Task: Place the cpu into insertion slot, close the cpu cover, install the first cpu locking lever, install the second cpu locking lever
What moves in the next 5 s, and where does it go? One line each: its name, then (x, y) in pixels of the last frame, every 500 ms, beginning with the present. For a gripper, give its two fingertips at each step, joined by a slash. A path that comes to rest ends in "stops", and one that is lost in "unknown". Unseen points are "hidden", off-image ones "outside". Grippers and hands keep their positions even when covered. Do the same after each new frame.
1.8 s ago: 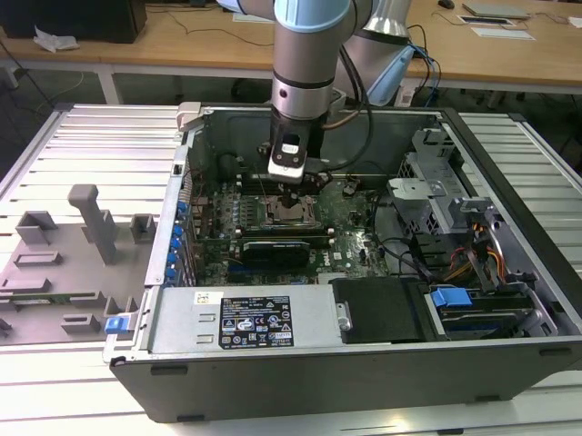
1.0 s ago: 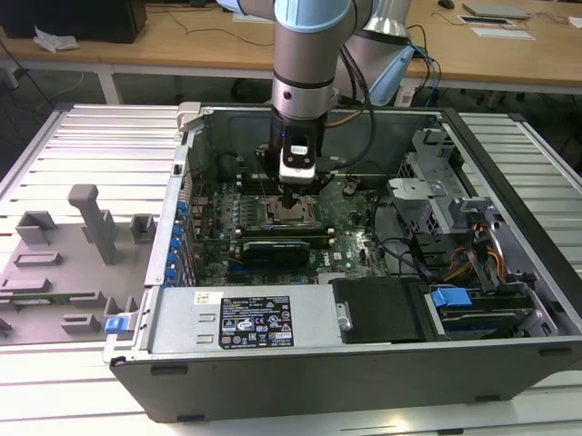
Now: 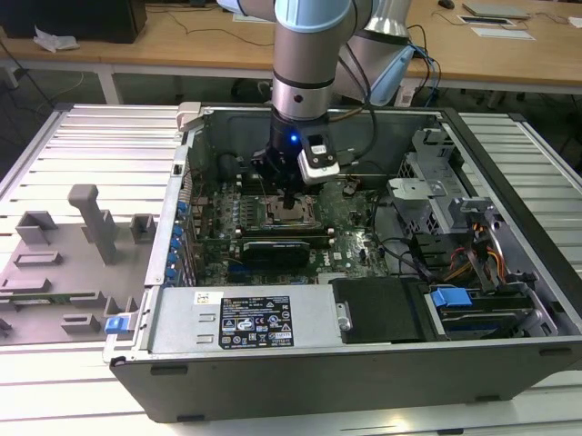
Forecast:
metal cpu locking lever: (299, 210) (299, 210) (299, 210) (299, 210) (299, 210) (296, 212) (294, 214) (292, 218) stops
gripper: (290, 206)/(290, 205) (290, 206)/(290, 206) (290, 206)/(290, 206) (296, 206)/(296, 206) (292, 206)/(292, 206) (288, 208)/(287, 208) (286, 211)/(286, 211) stops

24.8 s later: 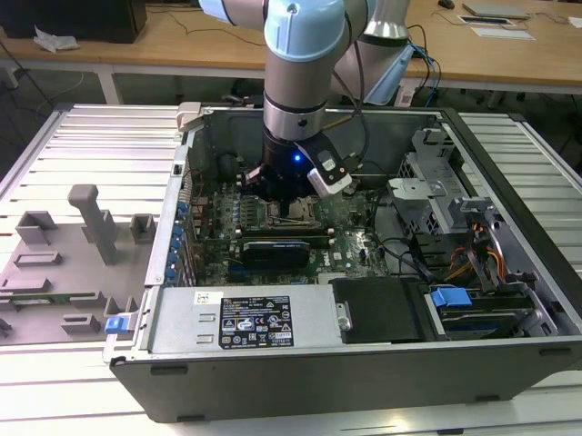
gripper: (284, 212)/(284, 212) (282, 212)/(281, 212) (277, 209)/(277, 209) (275, 209)/(275, 209) (275, 209)/(275, 209) (274, 209)/(274, 209) (274, 210)/(274, 210) (275, 210)/(275, 210) (276, 210)/(275, 210) (278, 209)/(277, 209) (279, 201)/(278, 201)

